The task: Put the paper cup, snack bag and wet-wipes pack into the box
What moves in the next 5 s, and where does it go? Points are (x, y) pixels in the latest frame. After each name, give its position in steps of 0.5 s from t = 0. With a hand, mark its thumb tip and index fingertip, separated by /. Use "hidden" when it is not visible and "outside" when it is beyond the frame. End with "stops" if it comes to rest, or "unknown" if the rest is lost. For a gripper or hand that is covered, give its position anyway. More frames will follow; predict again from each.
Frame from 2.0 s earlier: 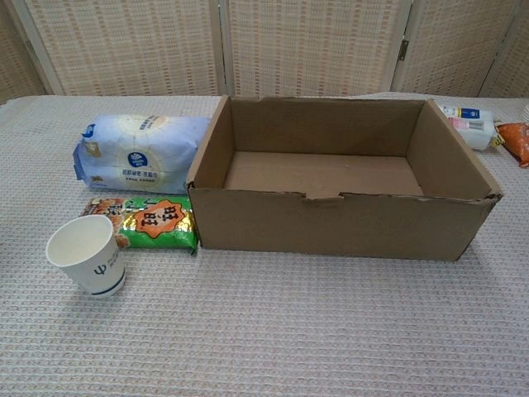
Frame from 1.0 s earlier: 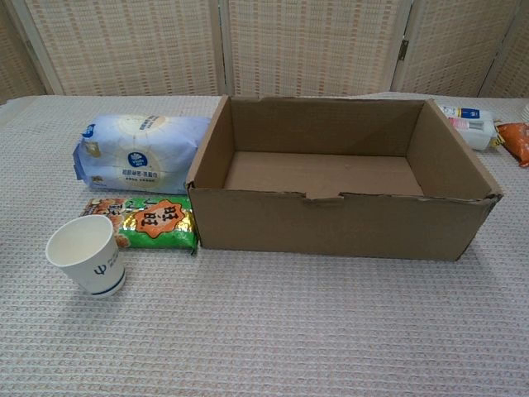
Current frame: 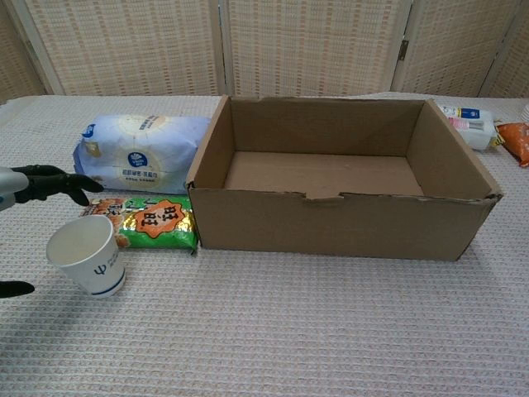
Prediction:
white paper cup: (88, 256) (88, 256) (87, 256) (85, 257) (68, 249) (39, 122) (180, 48) (299, 134) (312, 169) (284, 171) (257, 175)
five-fingered robot hand: (34, 289)/(103, 189) (47, 288)/(116, 193) (61, 291)/(125, 208) (72, 292)/(119, 235) (71, 277)/(103, 237) (31, 153)/(66, 112) (183, 73)/(216, 35) (303, 127)/(360, 53) (169, 84)/(236, 0) (77, 177)/(139, 100) (75, 230)/(130, 160)

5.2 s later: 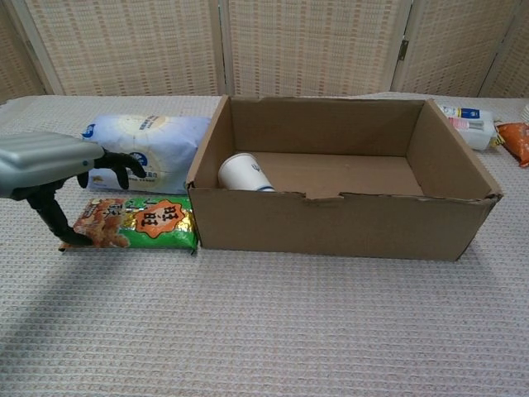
green and orange snack bag: (132, 223) (132, 223) (131, 225) (124, 225) (102, 200) (95, 107) (206, 58) (304, 80) (318, 123) (306, 177) (307, 184)
five-fingered robot hand: (92, 242)/(145, 176) (108, 241)/(153, 180) (115, 246)/(154, 192) (116, 246)/(146, 202) (100, 217)/(120, 178) (93, 129)/(110, 79) (201, 81)/(217, 25) (295, 100)/(325, 36) (307, 103)/(353, 26) (295, 93)/(351, 0) (215, 86)/(270, 11)

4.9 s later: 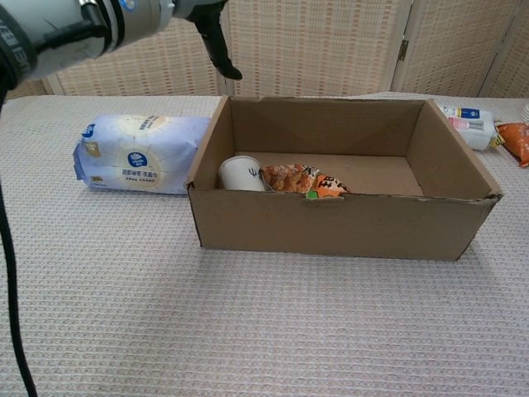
light blue wet-wipes pack: (142, 155) (142, 155) (142, 155) (142, 155) (142, 155) (137, 146) (135, 110) (161, 24) (289, 78) (317, 132) (336, 145)
five-fingered robot hand: (241, 78)/(298, 0) (108, 118)/(162, 55) (109, 141)/(157, 85) (114, 150)/(157, 99) (116, 164)/(155, 115) (116, 156)/(147, 109) (112, 117)/(136, 75) (132, 26)/(160, 0) (253, 90)/(285, 25) (276, 116)/(319, 46) (164, 68)/(214, 13)

